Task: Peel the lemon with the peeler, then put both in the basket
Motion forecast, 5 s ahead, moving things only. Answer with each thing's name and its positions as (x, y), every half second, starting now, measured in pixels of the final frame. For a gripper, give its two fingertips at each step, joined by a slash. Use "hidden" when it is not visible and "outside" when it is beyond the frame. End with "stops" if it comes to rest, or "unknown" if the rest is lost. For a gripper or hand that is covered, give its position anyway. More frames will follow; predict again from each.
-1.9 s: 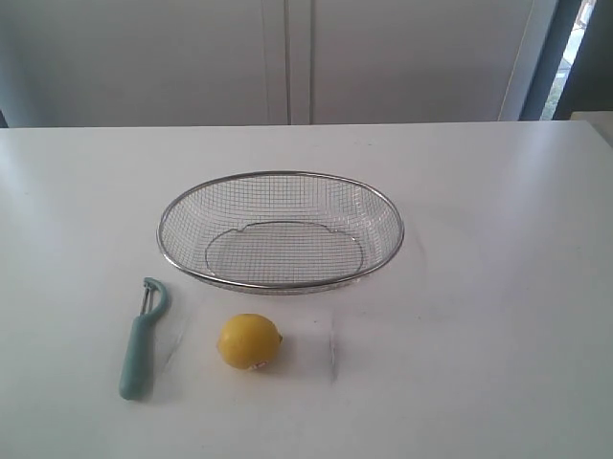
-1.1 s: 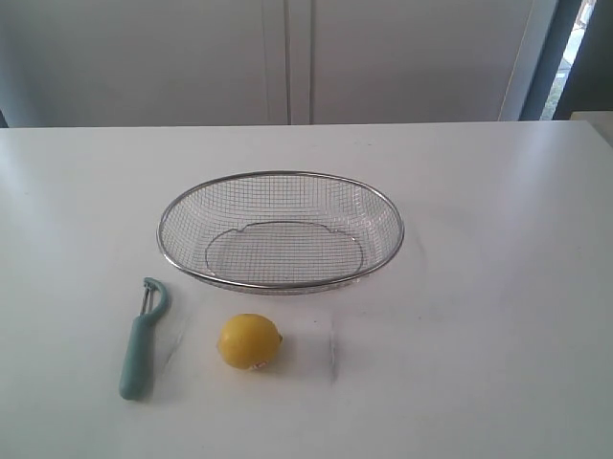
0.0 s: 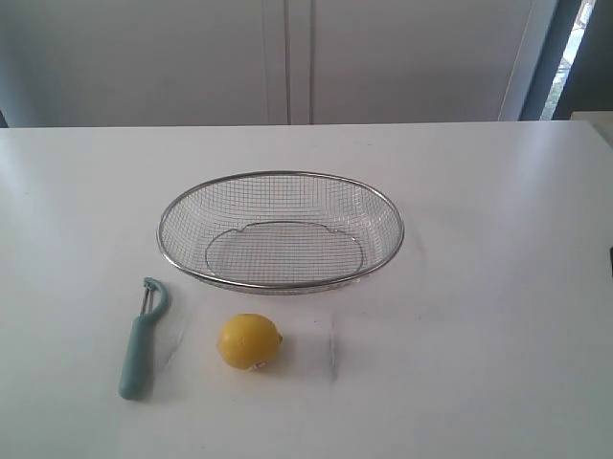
robot's right gripper: outside outside (538, 256)/(538, 256) (427, 247)/(428, 247) (305, 285)/(305, 285) (228, 284)/(228, 284) (166, 311)/(166, 311) (139, 338)/(139, 338) (136, 337)/(136, 337) (125, 338)/(125, 338) (127, 338)/(127, 338)

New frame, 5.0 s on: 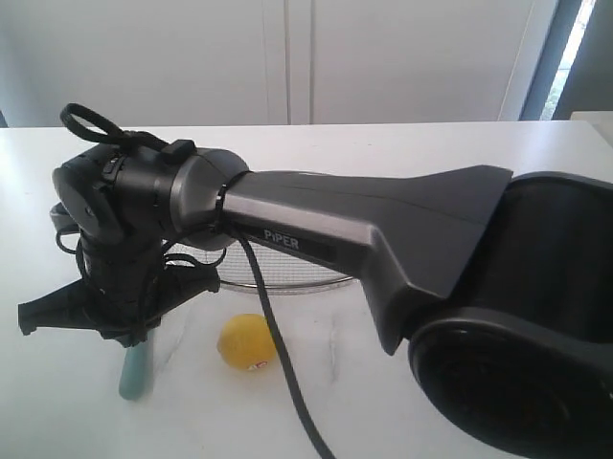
teal peeler: (142, 339) (142, 339) (142, 339) (142, 339) (145, 339) (136, 320) (142, 288) (200, 265) (313, 240) (401, 245) (439, 276)
robot's right gripper: (127, 338)/(127, 338) (141, 342)/(141, 342) (114, 347)/(143, 345) (118, 360)/(148, 357) (126, 366)/(154, 362) (116, 344)/(145, 341) (104, 308)/(136, 302) (185, 301)/(216, 293) (302, 261)/(331, 259) (404, 260)/(433, 261) (431, 300)/(459, 300)

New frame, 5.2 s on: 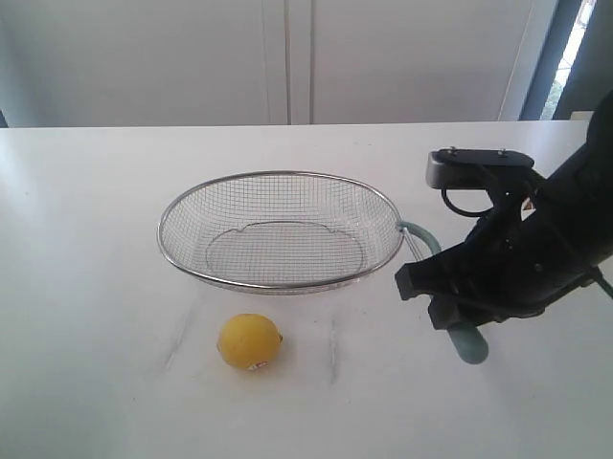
teal peeler: (443, 293) (442, 294) (428, 295) (424, 290) (421, 286) (420, 284) (420, 282) (420, 277) (416, 271) (414, 267) (414, 266)
robot's left gripper: outside outside outside outside outside outside outside outside (130, 310)/(133, 311) (208, 296)/(210, 299) (241, 307)/(241, 325)
robot's right gripper: (434, 320)/(461, 318) (432, 323)/(459, 320) (416, 322)/(443, 322) (408, 316)/(435, 317) (408, 314)/(435, 315) (407, 312)/(434, 313) (406, 312)/(433, 313) (405, 305)/(432, 307) (401, 298)/(428, 300) (400, 295)/(426, 297) (399, 294)/(426, 295)

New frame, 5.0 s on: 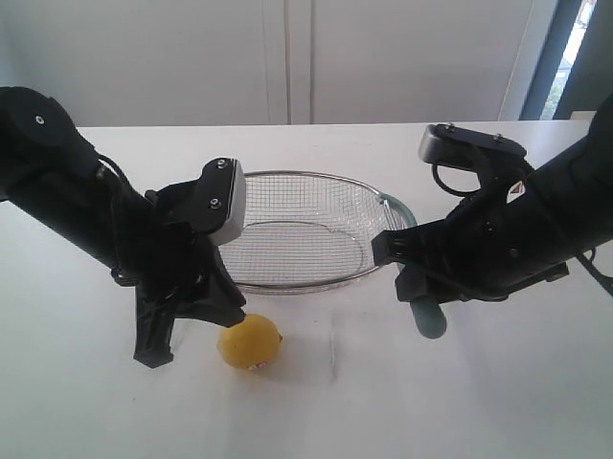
teal peeler: (414, 266) (413, 263) (413, 261) (413, 260) (411, 254) (408, 253) (399, 262) (371, 253) (334, 235) (312, 221) (316, 200)
yellow lemon: (249, 341) (249, 340) (249, 339) (253, 337) (255, 348) (257, 324) (255, 251) (271, 159) (279, 126) (275, 131) (271, 124)
robot's left gripper: (241, 307)/(241, 325) (242, 286)/(240, 350) (245, 314)/(240, 382) (254, 323)/(254, 386) (258, 340)/(263, 391) (255, 330)/(268, 376) (246, 256)/(264, 306) (284, 136)/(317, 175) (289, 138)/(315, 171) (285, 124)/(310, 157) (276, 124)/(304, 157)
robot's right gripper: (399, 294)/(426, 295) (398, 290)/(425, 292) (398, 289)/(425, 291) (398, 289)/(425, 291) (396, 280)/(422, 283) (394, 280)/(421, 283) (389, 294)/(415, 296) (358, 285)/(383, 288) (323, 259)/(346, 264) (297, 250)/(318, 256) (295, 234)/(317, 242)

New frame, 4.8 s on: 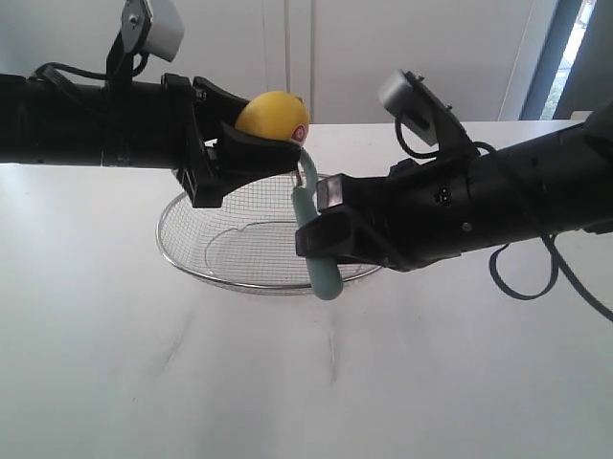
teal peeler: (310, 216) (325, 176) (310, 198) (309, 195) (318, 176) (317, 182) (315, 188) (314, 191) (314, 181) (327, 158) (339, 126)
yellow lemon: (272, 124) (270, 123) (273, 116) (273, 112) stops
robot's left gripper: (278, 122)/(305, 155) (276, 123)/(304, 156) (280, 113)/(308, 143) (281, 113)/(309, 143) (276, 112)/(306, 141) (276, 112)/(305, 141) (281, 112)/(309, 141) stops
robot's right gripper: (295, 247)/(317, 254) (309, 197)/(331, 207) (306, 236)/(328, 245) (284, 226)/(305, 237) (304, 202)/(325, 214) (321, 177)/(343, 189) (315, 207)/(336, 218) (299, 214)/(320, 228) (301, 203)/(322, 217) (311, 175)/(332, 191) (326, 142)/(348, 160)

